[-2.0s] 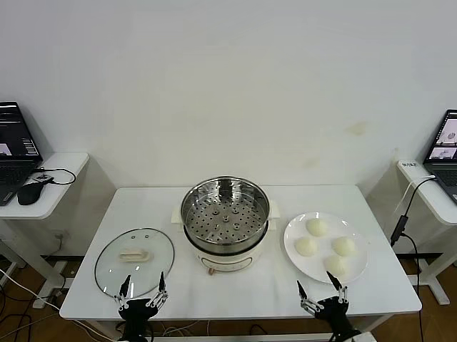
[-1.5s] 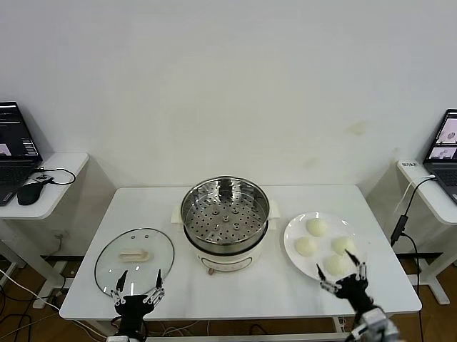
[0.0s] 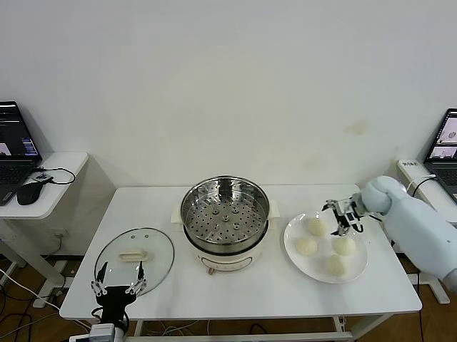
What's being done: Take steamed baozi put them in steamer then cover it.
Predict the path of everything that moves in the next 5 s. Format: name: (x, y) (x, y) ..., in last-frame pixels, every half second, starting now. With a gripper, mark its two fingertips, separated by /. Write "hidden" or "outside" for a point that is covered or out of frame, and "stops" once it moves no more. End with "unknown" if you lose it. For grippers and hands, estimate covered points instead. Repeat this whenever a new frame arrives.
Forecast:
white baozi: (317, 227) (317, 227) (317, 227) (318, 221) (311, 199) (273, 183) (235, 180) (229, 189) (224, 198) stops
robot's left gripper: (105, 245)/(140, 244) (103, 243)/(138, 242) (101, 242)/(136, 242) (101, 242)/(136, 241) (103, 239)/(138, 237) (99, 240)/(134, 238) (92, 241)/(128, 238) (90, 240)/(126, 237) (90, 238)/(126, 236) (90, 234)/(126, 231) (90, 228)/(127, 227)
robot's right gripper: (323, 205)/(332, 227) (318, 208)/(327, 229) (316, 211)/(324, 229) (319, 206)/(326, 223) (306, 175)/(313, 194) (255, 154)/(266, 173) (220, 177)/(236, 190) (218, 185)/(235, 195) (215, 184)/(237, 194) (230, 168)/(249, 184) (292, 168)/(305, 192)

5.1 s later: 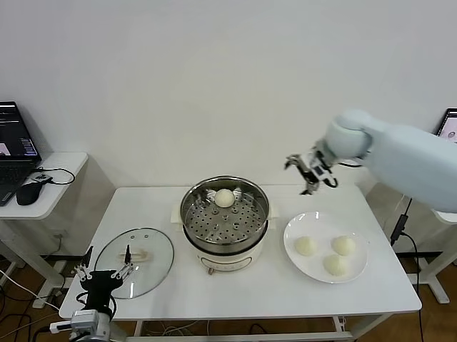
white baozi: (306, 246) (306, 246) (306, 246) (306, 245) (306, 244) (300, 233) (288, 208) (275, 182) (228, 197) (209, 209) (204, 213)
robot's left gripper: (91, 228)/(128, 227) (89, 229)/(125, 229) (88, 233)/(124, 232) (90, 233)/(125, 233) (89, 233)/(125, 232) (89, 231)/(125, 231) (94, 228)/(129, 228) (90, 228)/(125, 228) (80, 227)/(117, 226) stops
robot's right gripper: (299, 172)/(312, 196) (318, 207)/(329, 232) (307, 223)/(317, 247) (304, 228)/(313, 252) (304, 230)/(311, 248) (306, 223)/(311, 240) (309, 188)/(315, 207) (263, 168)/(267, 188) (222, 186)/(224, 205) (210, 197)/(211, 216) (207, 196)/(207, 218)

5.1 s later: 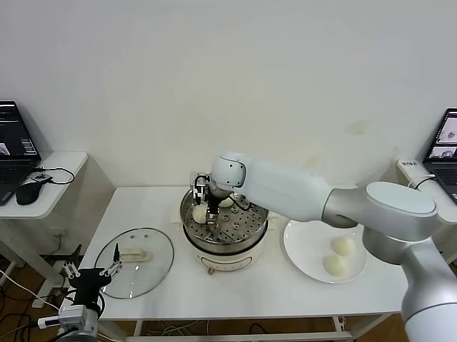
white baozi: (336, 265) (336, 265) (336, 265) (336, 265) (336, 265) (336, 265) (336, 263) (330, 244) (314, 201) (261, 185) (230, 210)
robot's left gripper: (79, 226)/(116, 226) (79, 224)/(116, 224) (82, 223)/(120, 223) (86, 228)/(123, 229) (85, 230)/(122, 231) (84, 230)/(120, 231) (83, 230)/(120, 231) (81, 227)/(118, 227) (79, 223)/(117, 224) (73, 224)/(111, 224) (65, 224)/(104, 222)
robot's right gripper: (208, 194)/(208, 218) (240, 180)/(247, 205) (312, 198)/(324, 224) (340, 233)/(353, 260) (341, 243)/(352, 269) (335, 245)/(344, 270) (336, 250)/(342, 269) (336, 234)/(342, 253) (313, 182)/(317, 201) (251, 171)/(259, 189) (221, 202)/(235, 217)

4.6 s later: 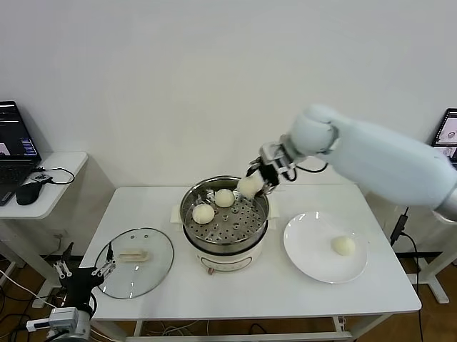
white baozi: (249, 186) (225, 216) (225, 229) (224, 233) stops
white baozi: (343, 246) (343, 246) (343, 246) (343, 246) (343, 246) (343, 246) (343, 246) (343, 246) (343, 246) (344, 244) (339, 225)
robot's left gripper: (71, 224)/(110, 224) (64, 224)/(103, 222) (61, 226)/(100, 223) (60, 226)/(99, 223) (62, 222)/(101, 220) (69, 221)/(107, 220) stops
robot's right gripper: (242, 178)/(251, 195) (219, 207)/(234, 221) (220, 221)/(237, 232) (218, 212)/(242, 227) (251, 180)/(269, 201) (318, 186)/(329, 212) (344, 212)/(353, 237) (345, 224)/(353, 248) (342, 229)/(349, 251) (343, 230)/(347, 246) (347, 217)/(352, 233)

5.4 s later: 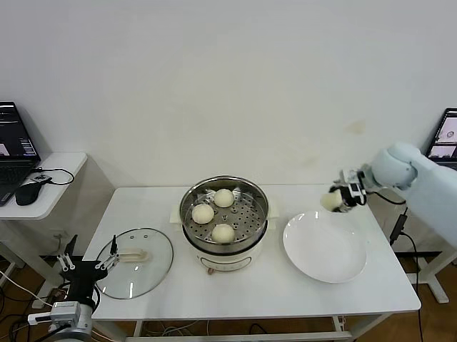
white baozi: (331, 201) (283, 198) (244, 198) (244, 208) (244, 214) stops
robot's left gripper: (75, 217)/(114, 217) (73, 217)/(112, 217) (70, 218)/(109, 218) (72, 218)/(110, 218) (71, 217)/(110, 217) (74, 216)/(113, 215) (84, 218)/(121, 219) (100, 215)/(134, 223) (115, 217)/(132, 234) (124, 226)/(133, 244) (123, 222)/(129, 240)
robot's right gripper: (326, 184)/(329, 202) (267, 169)/(269, 188) (243, 187)/(243, 205) (244, 195)/(245, 213) (243, 188)/(243, 213) (245, 170)/(239, 196) (271, 157)/(251, 179) (341, 177)/(311, 185) (391, 220)/(357, 221) (401, 242)/(366, 240) (400, 252)/(365, 250)

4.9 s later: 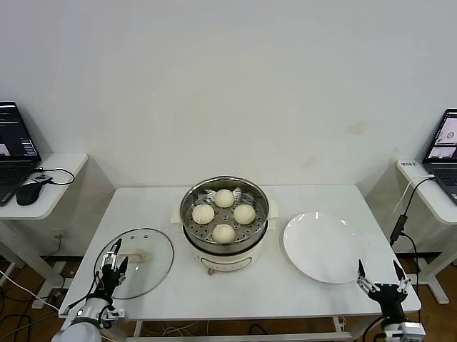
glass lid with cream handle: (134, 263) (134, 263) (134, 263) (133, 263) (122, 258) (109, 241) (121, 220) (158, 204) (187, 197) (204, 201) (221, 204)
robot's left gripper: (123, 223)/(130, 241) (125, 219)/(131, 237) (126, 214)/(132, 231) (128, 221)/(131, 227) (122, 219)/(123, 220) (97, 201)/(98, 202) (110, 173)/(111, 175) (154, 158)/(155, 160) (187, 154)/(188, 156) (207, 157)/(208, 159) (216, 161)/(216, 163)
robot's right gripper: (400, 251)/(365, 249) (399, 256)/(365, 254) (397, 258)/(363, 256) (395, 258)/(361, 257) (389, 257)/(356, 256) (379, 253)/(346, 254) (369, 252)/(338, 254) (358, 251)/(328, 253) (351, 250)/(321, 253) (344, 252)/(315, 256) (342, 253)/(314, 258)

